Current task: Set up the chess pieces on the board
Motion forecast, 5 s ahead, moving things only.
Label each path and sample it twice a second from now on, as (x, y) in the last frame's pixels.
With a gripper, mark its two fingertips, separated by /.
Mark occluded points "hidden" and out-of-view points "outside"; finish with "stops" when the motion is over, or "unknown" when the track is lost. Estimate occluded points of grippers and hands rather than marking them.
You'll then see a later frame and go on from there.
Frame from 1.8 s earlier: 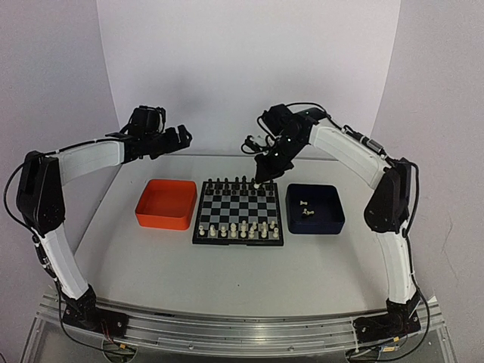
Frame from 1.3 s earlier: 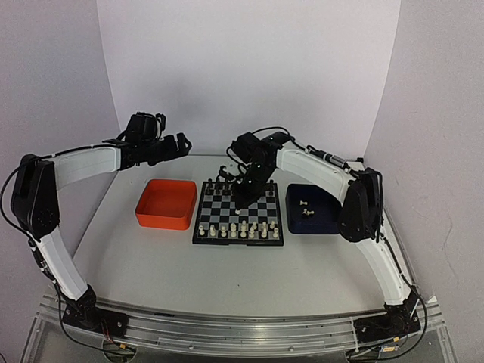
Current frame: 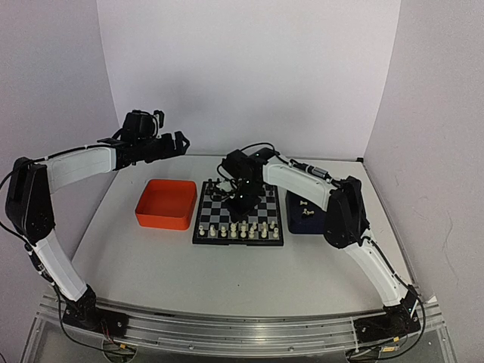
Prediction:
robot's left gripper: (164, 151)/(188, 144) (164, 151)/(188, 144) (164, 151)/(188, 144) (164, 151)/(188, 144) (164, 151)/(188, 144) (165, 151)/(189, 144) (171, 140)/(194, 133) (183, 128)/(205, 120) (188, 130)/(210, 122) stops
robot's right gripper: (234, 221)/(235, 220) (234, 221)/(235, 220) (233, 222)/(235, 220) (231, 223)/(235, 220) (228, 224)/(234, 219) (222, 210)/(231, 202) (255, 164)/(274, 155) (308, 181)/(326, 175) (311, 197)/(319, 186) (317, 200)/(320, 190) (311, 210)/(312, 201)

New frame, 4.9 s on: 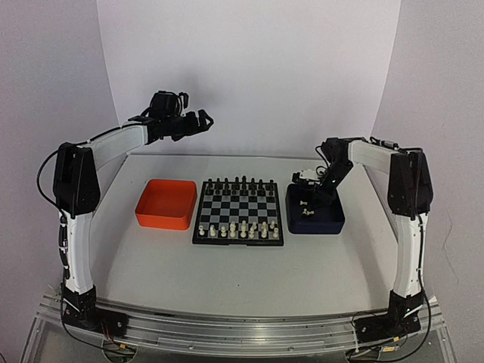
robot's left gripper: (191, 131)/(212, 123) (192, 131)/(213, 123) (191, 131)/(213, 124) (191, 131)/(213, 124) (191, 133)/(212, 126) (191, 133)/(212, 127) (191, 133)/(212, 127) (194, 134)/(214, 127) (216, 132)/(235, 129) (255, 133)/(273, 136) (266, 148)/(279, 150)
robot's right gripper: (313, 208)/(314, 198) (310, 212)/(311, 204) (309, 216)/(309, 209) (309, 217)/(309, 211) (307, 216)/(308, 211) (306, 215)/(307, 212) (307, 212)/(307, 210) (306, 195)/(307, 194) (298, 142)/(300, 144) (284, 150)/(284, 153) (275, 152)/(275, 155)

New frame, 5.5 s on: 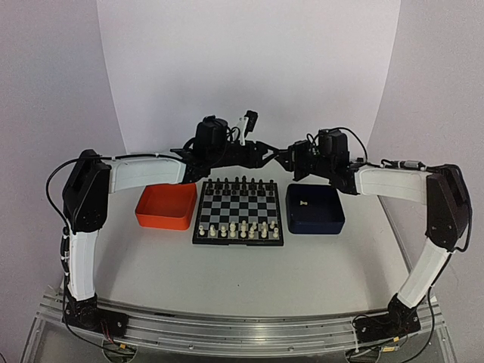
robot's left gripper: (267, 152)/(277, 153) (269, 157)/(277, 158) (270, 160)/(276, 160) (270, 159)/(276, 160) (271, 159)/(276, 160) (271, 159)/(276, 161) (268, 158)/(272, 160) (268, 158)/(270, 159) (268, 158)/(270, 159) (265, 159)/(266, 159) (236, 177)/(238, 176)
robot's right gripper: (276, 153)/(276, 156) (276, 152)/(276, 155) (275, 152)/(275, 155) (275, 153)/(275, 156) (275, 153)/(275, 156) (273, 153)/(273, 156) (270, 153)/(270, 156) (269, 153)/(269, 156) (269, 153)/(269, 156) (267, 148)/(271, 172) (295, 151)/(307, 172)

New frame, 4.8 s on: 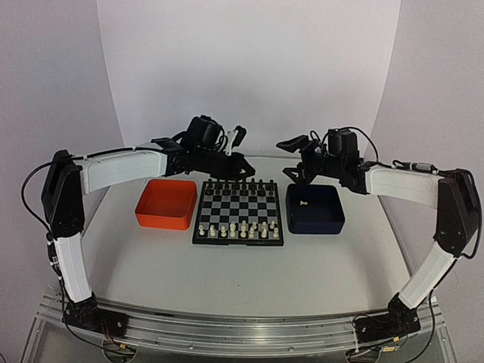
white pawn: hidden hidden (219, 199) (219, 210) (221, 218) (222, 221) stops
robot's left gripper: (251, 173)/(253, 173) (215, 174)/(218, 174) (216, 197)/(218, 196) (218, 211)/(220, 209) (220, 217)/(223, 216) (221, 221)/(223, 219) (222, 222)/(224, 221) (222, 222)/(224, 221) (222, 224)/(225, 222) (221, 224)/(227, 220) (220, 220)/(227, 216)
robot's right gripper: (279, 146)/(285, 170) (316, 163)/(338, 175) (330, 182)/(355, 187) (333, 188)/(359, 190) (335, 190)/(362, 191) (337, 191)/(364, 191) (338, 191)/(365, 191) (339, 191)/(367, 190) stops

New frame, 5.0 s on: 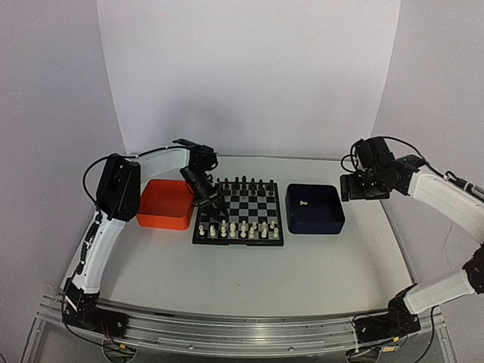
robot's left gripper: (220, 220)/(227, 216) (211, 178)/(228, 172) (182, 109)/(208, 102) (173, 120)/(201, 114) (180, 119)/(207, 114) (183, 120)/(210, 114) (185, 121)/(211, 116) (185, 123)/(212, 119) stops
robot's right gripper: (342, 191)/(370, 190) (337, 189)/(366, 187) (319, 190)/(342, 185) (317, 199)/(330, 188) (313, 201)/(322, 187) (302, 205)/(313, 195) (300, 209)/(314, 204) (296, 211)/(309, 206) (292, 213)/(304, 208) (291, 213)/(304, 206) (293, 210)/(306, 202)

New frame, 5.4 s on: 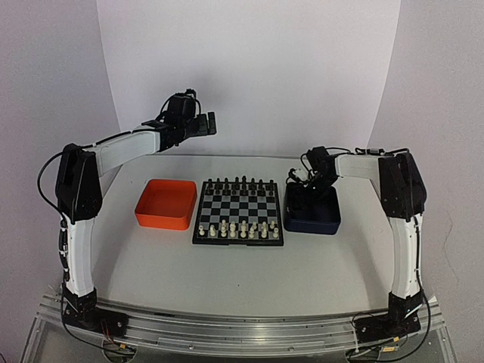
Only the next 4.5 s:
robot's left gripper: (187, 126)/(213, 122) (186, 126)/(212, 122) (186, 126)/(212, 122) (186, 127)/(212, 122) (186, 132)/(211, 127) (186, 134)/(211, 129) (187, 134)/(212, 129) (188, 137)/(212, 133) (187, 136)/(211, 131) (198, 137)/(220, 132)
robot's right gripper: (295, 208)/(309, 200) (297, 204)/(311, 198) (298, 202)/(311, 197) (303, 200)/(314, 198) (306, 202)/(315, 201) (308, 202)/(314, 202) (310, 202)/(314, 202) (312, 202)/(315, 202) (315, 201)/(317, 201) (311, 196)/(313, 196)

